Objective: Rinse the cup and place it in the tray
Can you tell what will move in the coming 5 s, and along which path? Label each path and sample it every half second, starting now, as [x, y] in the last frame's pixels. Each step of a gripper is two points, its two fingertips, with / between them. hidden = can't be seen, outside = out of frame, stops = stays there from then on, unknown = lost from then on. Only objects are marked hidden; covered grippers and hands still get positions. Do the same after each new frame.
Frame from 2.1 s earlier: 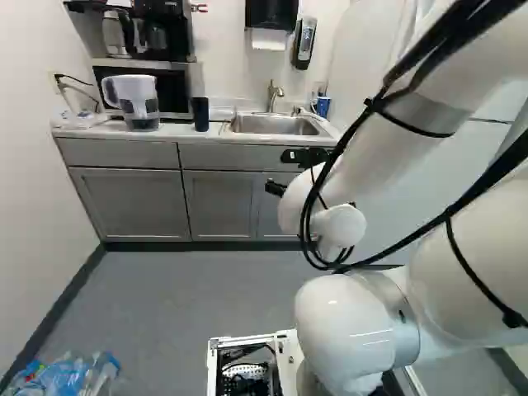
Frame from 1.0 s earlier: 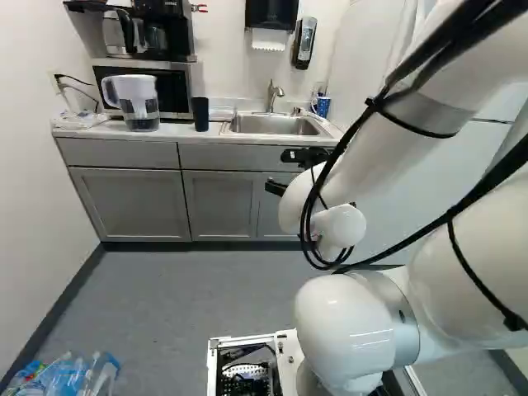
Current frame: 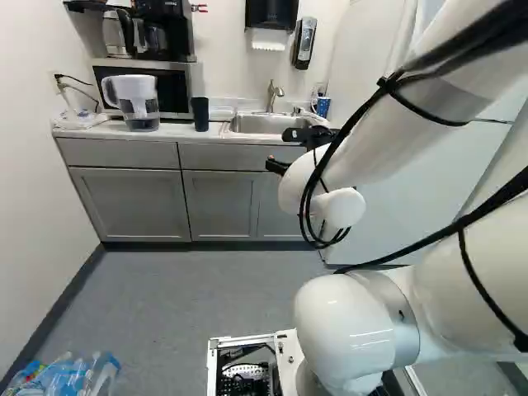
black robot gripper: [271, 158]/[316, 158] [272, 147]/[318, 148] [273, 137]/[318, 139] [274, 131]/[320, 132] [275, 125]/[321, 126] [276, 119]/[322, 121] [277, 114]/[323, 116] [277, 109]/[324, 110] [277, 102]/[324, 103] [277, 95]/[324, 96] [277, 91]/[324, 92]

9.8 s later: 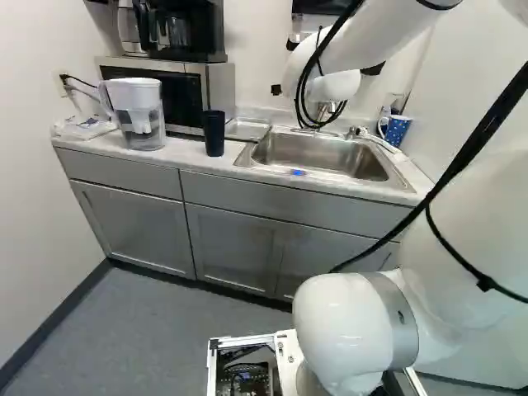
black robot gripper: [277, 90]/[324, 92] [277, 90]/[324, 92] [277, 90]/[324, 92] [277, 90]/[324, 92] [277, 90]/[324, 92] [279, 89]/[325, 91] [283, 89]/[328, 91] [288, 89]/[331, 91] stops

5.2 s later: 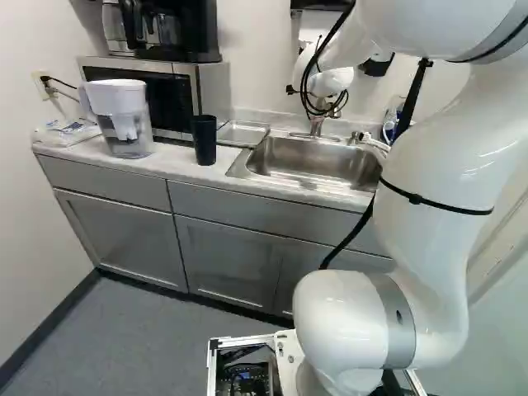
black robot gripper: [291, 90]/[332, 92] [290, 88]/[331, 91] [290, 87]/[330, 89] [290, 86]/[331, 88] [290, 87]/[331, 90] [291, 86]/[331, 88] [291, 84]/[331, 87] [291, 83]/[332, 86] [291, 82]/[332, 84] [292, 80]/[332, 82] [294, 77]/[336, 80]

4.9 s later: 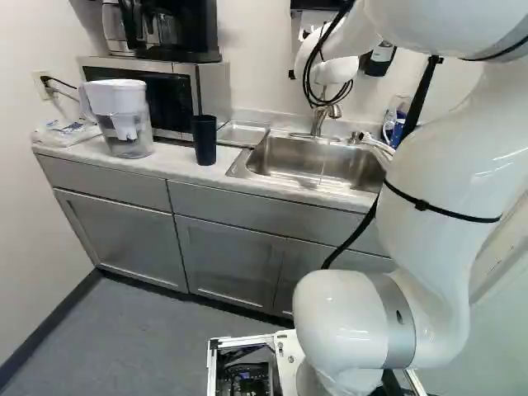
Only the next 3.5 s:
black robot gripper: [294, 76]/[335, 79] [297, 80]/[338, 84] [300, 89]/[343, 94] [304, 100]/[347, 105] [307, 112]/[350, 117] [309, 125]/[352, 131] [310, 135]/[352, 140] [309, 141]/[352, 146]

